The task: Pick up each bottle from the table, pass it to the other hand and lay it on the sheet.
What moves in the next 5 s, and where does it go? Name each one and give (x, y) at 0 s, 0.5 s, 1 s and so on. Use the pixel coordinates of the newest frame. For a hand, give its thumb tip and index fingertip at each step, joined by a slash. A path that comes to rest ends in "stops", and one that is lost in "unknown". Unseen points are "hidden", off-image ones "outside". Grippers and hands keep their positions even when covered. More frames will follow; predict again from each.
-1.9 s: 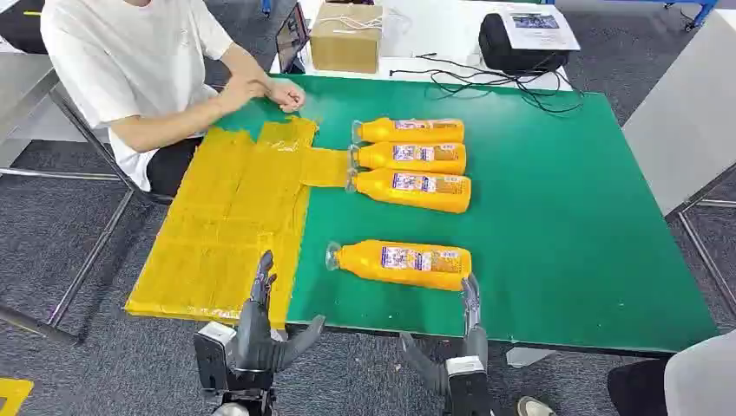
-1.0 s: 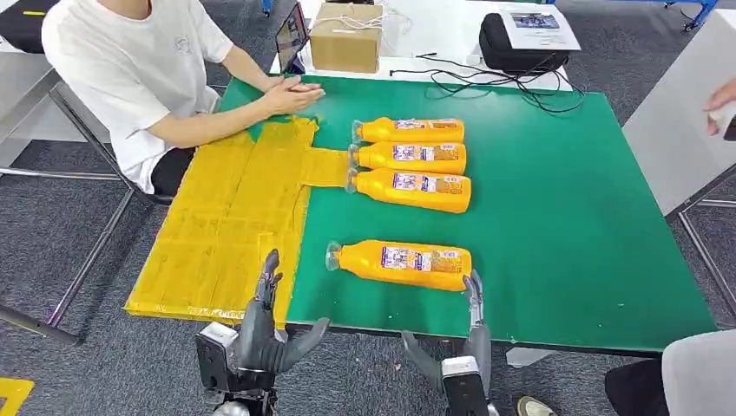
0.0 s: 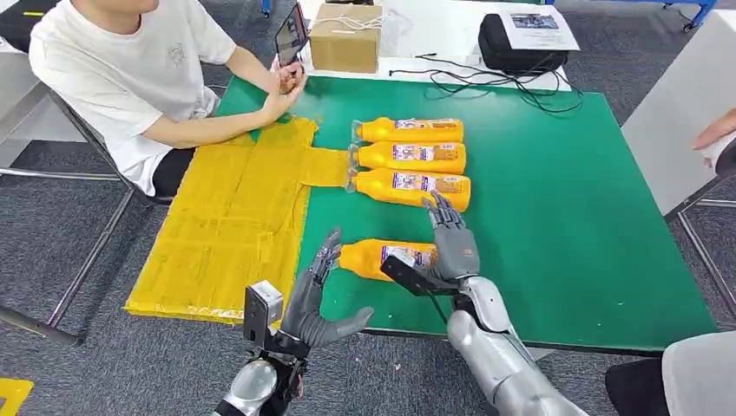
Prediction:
orange bottle with clear cap: (401, 263) (403, 261) (404, 258) (404, 256) (407, 254) (407, 252) (409, 246) (410, 236) (416, 237) (397, 235) (329, 249)
round white and black handheld device: (727, 156) hidden hidden hidden hidden hidden (710, 125) hidden hidden hidden hidden
left robot hand: (371, 310)/(338, 229) (372, 312)/(339, 231) (371, 313)/(338, 232) (364, 315)/(330, 234) (357, 316)/(318, 238) (355, 318)/(316, 240) (357, 318)/(318, 239) (361, 316)/(323, 235) (345, 311)/(308, 237) (339, 310)/(309, 236) (349, 305)/(309, 237)
right robot hand: (400, 267)/(427, 199) (392, 270)/(413, 208) (384, 274)/(401, 214) (381, 278)/(403, 214) (394, 276)/(421, 220) (409, 272)/(437, 223) (425, 268)/(448, 227) (436, 270)/(450, 233) (422, 288)/(446, 250) (393, 296)/(425, 254) (348, 311)/(366, 250)
left hand of person in white T-shirt: (283, 80)/(304, 72) (277, 74)/(298, 70) (274, 70)/(295, 70) (280, 75)/(301, 72) (283, 76)/(301, 72) (283, 85)/(301, 80) (278, 88)/(294, 85) (273, 87)/(286, 92) (280, 91)/(291, 99) (282, 89)/(292, 99) (284, 80)/(297, 88)
right hand of person in white T-shirt: (283, 74)/(297, 68) (279, 73)/(292, 70) (277, 72)/(290, 71) (282, 72)/(295, 69) (279, 75)/(291, 71) (264, 87)/(274, 96) (251, 91)/(259, 107) (252, 82)/(259, 96) (273, 77)/(285, 80) (283, 77)/(302, 74) (288, 77)/(310, 76)
human hand with red bead bracelet: (733, 168)/(693, 146) outside outside outside outside outside (702, 137)/(684, 122) outside outside outside outside

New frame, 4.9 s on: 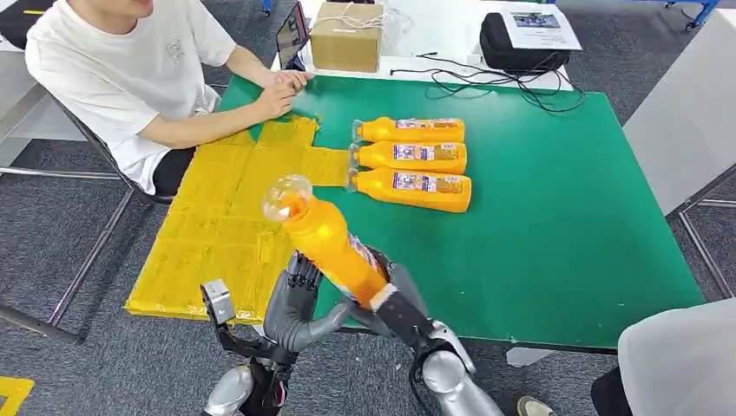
orange bottle with clear cap: (331, 245) (321, 264) (310, 269) (298, 269) (287, 252) (252, 243) (236, 237) (240, 237) (250, 236) (258, 236) (257, 218)
orange bottle with clear cap: (411, 190) (411, 190) (411, 190) (411, 190) (411, 191) (415, 197) (421, 225) (421, 252) stops
round white and black handheld device: hidden hidden hidden hidden (691, 285) (621, 272) (586, 267) (681, 147) hidden (712, 88) hidden
left robot hand: (351, 305)/(311, 236) (342, 306)/(301, 244) (334, 293)/(296, 248) (326, 280)/(287, 248) (309, 274)/(271, 229) (278, 264)/(255, 216) (261, 254)/(253, 204) (261, 257)/(260, 200) (267, 226)/(235, 163) (239, 180)/(193, 130) (229, 175)/(186, 128)
right robot hand: (351, 309)/(370, 248) (337, 319)/(348, 259) (325, 326)/(345, 250) (337, 320)/(362, 237) (437, 301)/(463, 214) (437, 301)/(461, 213) (430, 301)/(449, 220) (424, 303)/(439, 228) (421, 309)/(436, 233) (387, 302)/(412, 234) (371, 290)/(401, 231)
left hand of person in white T-shirt: (284, 82)/(296, 90) (286, 75)/(301, 80) (265, 96)/(279, 96) (252, 114)/(267, 109) (290, 127)/(312, 122) (338, 170)/(371, 164) (368, 219)/(410, 211) (371, 204)/(402, 202) (253, 78)/(273, 77) (191, 100)/(210, 97) (196, 165)/(215, 166)
right hand of person in white T-shirt: (289, 77)/(311, 76) (287, 76)/(306, 77) outside outside (191, 145)/(180, 159) (190, 146)/(180, 159) (191, 146)/(181, 159) (194, 147)/(183, 160) (191, 148)/(181, 159) (186, 143)/(175, 157) (184, 142)/(173, 157)
human hand with red bead bracelet: outside outside outside outside (678, 280)/(629, 262) (619, 242)/(563, 241) (588, 219)/(532, 229) (664, 142)/(658, 113) outside (708, 107)/(682, 76) outside

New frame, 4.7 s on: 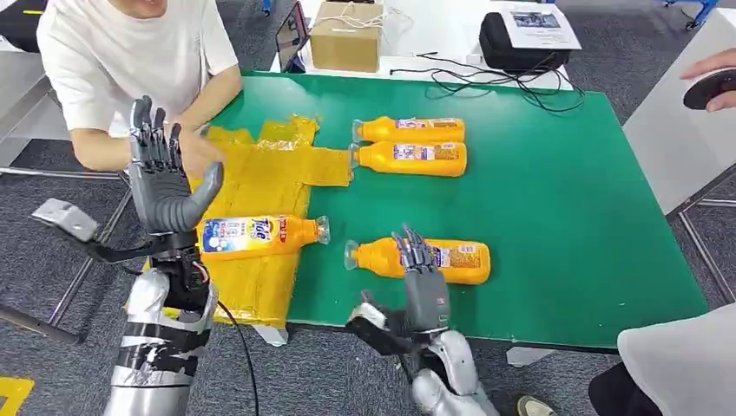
orange bottle with clear cap: (260, 236) (256, 206) (251, 177) (247, 147) stops
orange bottle with clear cap: (420, 260) (422, 256) (425, 252) (428, 248) (426, 247) (424, 246) (420, 244) (412, 240) (408, 234) (397, 235) (315, 289)
round white and black handheld device: (712, 88) hidden hidden hidden hidden hidden (693, 125) hidden hidden hidden hidden
left robot hand: (217, 164)/(176, 124) (237, 182)/(192, 131) (256, 200)/(208, 138) (276, 217)/(224, 145) (285, 217)/(235, 142) (294, 216)/(246, 138) (302, 220)/(256, 141) (307, 240)/(262, 167) (312, 265)/(269, 195) (323, 302)/(285, 225) (340, 307)/(307, 228)
right robot hand: (365, 295)/(397, 234) (375, 287)/(404, 229) (385, 278)/(412, 224) (396, 269)/(420, 219) (413, 268)/(434, 221) (431, 267)/(448, 223) (443, 268)/(458, 226) (431, 276)/(450, 233) (420, 281)/(443, 237) (400, 286)/(427, 238) (336, 339)/(347, 276)
left hand of person in white T-shirt: (204, 164)/(224, 162) (192, 165)/(208, 169) (180, 167)/(192, 177) (168, 168)/(176, 184) (175, 169)/(180, 184) (182, 170)/(185, 184) stops
human hand with red bead bracelet: (708, 107)/(682, 76) outside outside outside outside outside (684, 142)/(667, 120) outside outside outside outside

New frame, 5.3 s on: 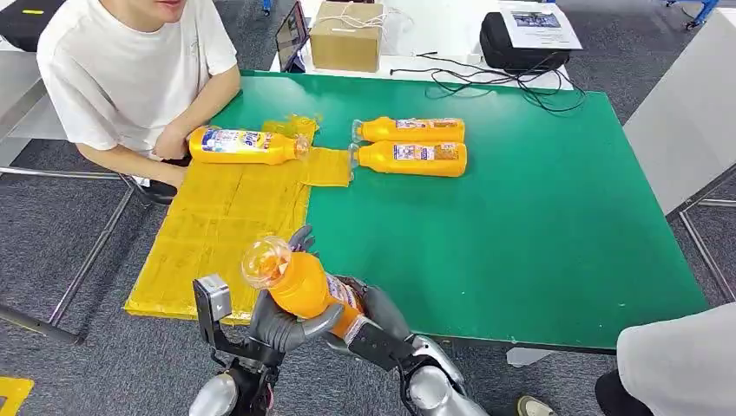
orange bottle with clear cap: (311, 290) (308, 283) (298, 274) (282, 241) (269, 242) (255, 240) (240, 237) (241, 239) (244, 240) (240, 204) (236, 177)
orange bottle with clear cap: (409, 157) (409, 157) (409, 157) (409, 157) (412, 160) (414, 216) (416, 272) stops
round white and black handheld device: hidden hidden hidden (697, 247) (601, 268) (648, 226) (695, 184) hidden hidden hidden (654, 119)
left robot hand: (340, 307)/(309, 228) (338, 301)/(306, 249) (330, 283)/(296, 246) (304, 261)/(274, 216) (291, 261)/(286, 214) (279, 258)/(272, 204) (267, 255)/(258, 194) (279, 256)/(271, 197) (283, 197)/(233, 126) (270, 228)/(212, 145) (272, 263)/(217, 179)
right robot hand: (329, 340)/(342, 277) (320, 339)/(325, 249) (351, 298)/(369, 219) (467, 296)/(523, 195) (497, 290)/(565, 202) (479, 298)/(536, 214) (461, 307)/(508, 225) (462, 310)/(511, 229) (468, 327)/(527, 237) (454, 315)/(508, 245) (441, 298)/(483, 243)
left hand of person in white T-shirt: (187, 169)/(189, 183) (187, 169)/(189, 183) (189, 164)/(190, 182) (228, 69)/(241, 78) (385, 157)/(419, 152) (383, 159)/(408, 155) (381, 161)/(398, 157) (220, 133)/(235, 126) (170, 220)/(170, 241) (176, 194)/(174, 221) (172, 164)/(177, 189)
human hand with red bead bracelet: outside outside outside (695, 238)/(639, 233) (613, 215)/(551, 237) (661, 184)/(593, 208) (708, 154)/(636, 179) outside (733, 118)/(728, 78) (690, 123)/(664, 91) (652, 143)/(608, 117)

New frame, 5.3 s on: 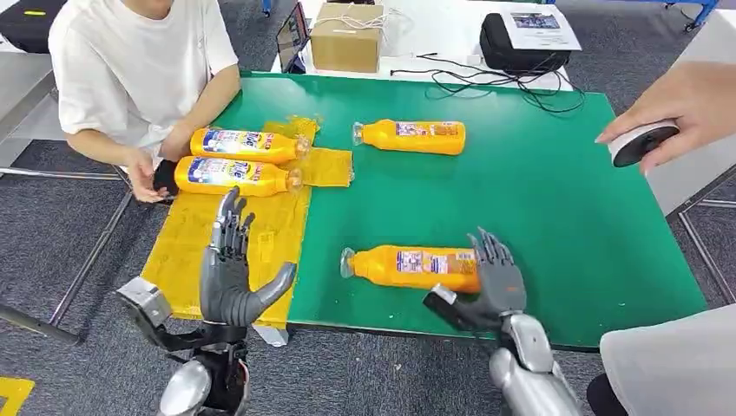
orange bottle with clear cap: (416, 268) (411, 255) (411, 256) (411, 253) (415, 250) (397, 258) (363, 273) (329, 287) (308, 285) (296, 272) (284, 258)
round white and black handheld device: (644, 142) (647, 172) (643, 181) (647, 171) (696, 135) hidden hidden hidden hidden hidden hidden
left robot hand: (291, 265)/(237, 188) (305, 256)/(253, 180) (316, 252)/(262, 174) (320, 252)/(267, 174) (324, 253)/(273, 175) (329, 264)/(282, 190) (334, 283)/(291, 213) (339, 302)/(300, 237) (335, 300)/(299, 240) (325, 284)/(291, 231) (315, 268)/(283, 222)
right robot hand: (438, 290)/(471, 234) (430, 270)/(456, 219) (409, 275)/(430, 221) (406, 272)/(422, 227) (414, 268)/(428, 231) (400, 282)/(413, 241) (372, 306)/(383, 258) (344, 331)/(353, 275) (339, 329)/(344, 267) (350, 310)/(351, 243) (360, 291)/(357, 219)
left hand of person in white T-shirt: (153, 172)/(167, 194) (163, 188)/(168, 200) (166, 187)/(165, 198) (168, 185)/(166, 197) (170, 184)/(167, 197) (168, 183)/(166, 196) (165, 182)/(163, 195) (162, 181)/(160, 195) (208, 171)/(211, 180) (286, 154)/(299, 156) (363, 138)/(387, 131)
right hand of person in white T-shirt: (186, 146)/(174, 160) (179, 158)/(164, 180) (180, 162)/(169, 186) (183, 163)/(172, 188) (185, 163)/(174, 188) (184, 163)/(173, 188) (181, 162)/(171, 187) (178, 161)/(168, 185) (178, 160)/(168, 183) (180, 158)/(170, 178) (182, 156)/(172, 174)
human hand with red bead bracelet: (643, 169)/(597, 141) (652, 200)/(601, 173) (644, 207)/(608, 178) (647, 196)/(619, 165) (689, 168)/(664, 136) outside outside outside outside outside outside

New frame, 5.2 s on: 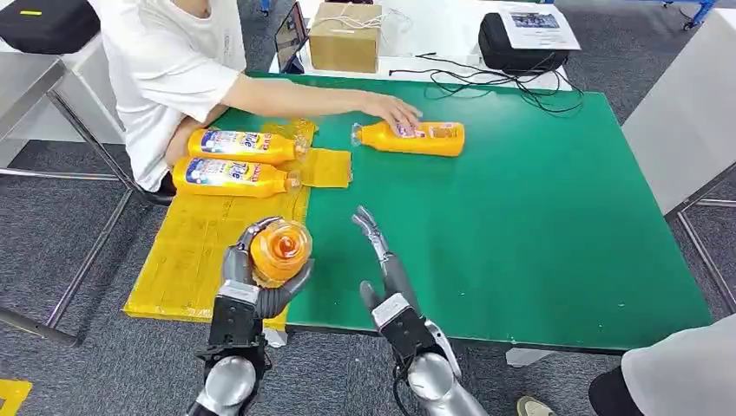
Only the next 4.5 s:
orange bottle with clear cap: (279, 253) (264, 247) (249, 241) (238, 239) (233, 243) (233, 247) (222, 217) (221, 207) stops
orange bottle with clear cap: (411, 137) (407, 187) (403, 237) (401, 267) (401, 267) (401, 267) (401, 267) (401, 267) (400, 258) (398, 247)
round white and black handheld device: hidden hidden hidden (672, 276) hidden hidden hidden (697, 120) (682, 142) (664, 170)
left robot hand: (312, 262)/(279, 218) (297, 261)/(278, 217) (283, 260)/(276, 215) (272, 263)/(274, 213) (264, 271)/(271, 211) (275, 282)/(275, 215) (293, 272)/(268, 192) (294, 268)/(253, 182) (332, 284)/(290, 192) (381, 303)/(342, 206)
right robot hand: (365, 284)/(360, 209) (386, 285)/(387, 204) (407, 286)/(415, 199) (421, 288)/(434, 197) (423, 290)/(440, 202) (422, 293)/(439, 206) (422, 307)/(440, 220) (416, 300)/(448, 236) (416, 292)/(444, 233) (417, 285)/(437, 226)
left hand of person in white T-shirt: (394, 131)/(422, 122) (324, 106)/(346, 104) (254, 81)/(271, 86) (197, 104)/(206, 121) (160, 197)/(159, 234) (176, 230)/(172, 269) (173, 198)/(167, 230) (145, 189)/(150, 216) (151, 185)/(153, 206) (167, 182)/(162, 195)
human hand with red bead bracelet: outside outside outside (689, 234)/(641, 247) (725, 214)/(692, 221) outside outside (695, 141)/(657, 111) (681, 165)/(640, 135) (664, 195)/(619, 165)

